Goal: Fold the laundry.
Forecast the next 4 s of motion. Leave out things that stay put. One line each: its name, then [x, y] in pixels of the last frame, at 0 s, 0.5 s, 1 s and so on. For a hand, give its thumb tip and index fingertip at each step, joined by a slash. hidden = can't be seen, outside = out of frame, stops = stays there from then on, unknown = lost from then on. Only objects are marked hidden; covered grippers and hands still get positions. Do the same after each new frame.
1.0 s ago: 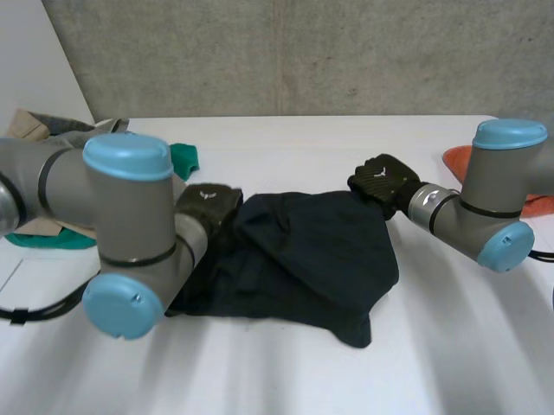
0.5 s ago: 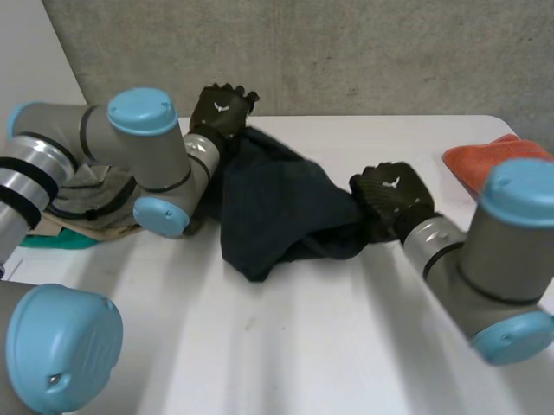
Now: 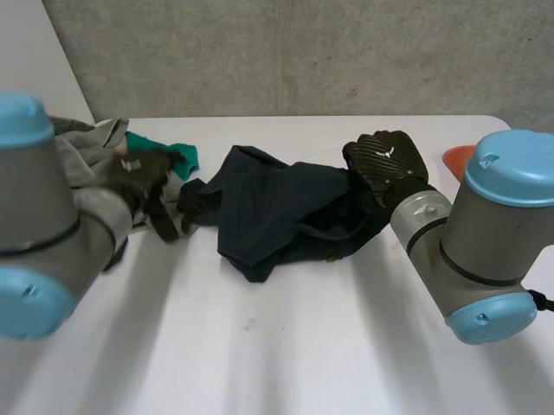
black shorts: [284, 210] [290, 214] [278, 179] [270, 176] [296, 225] [294, 224] [293, 222] [321, 251] [322, 223]
left robot hand: [171, 239]/[184, 160] [225, 228]/[232, 208] [176, 172]/[184, 153] outside [175, 135]/[176, 57] [203, 281]/[227, 227] [214, 303]/[232, 274] [207, 310]/[225, 285] [216, 158]/[229, 138]
right robot hand: [358, 183]/[349, 167] [354, 168]/[345, 151] [386, 128]/[379, 110] outside [384, 131]/[376, 51] [429, 257]/[398, 208] [408, 249]/[391, 222] [447, 272]/[431, 252] [433, 191]/[420, 175]

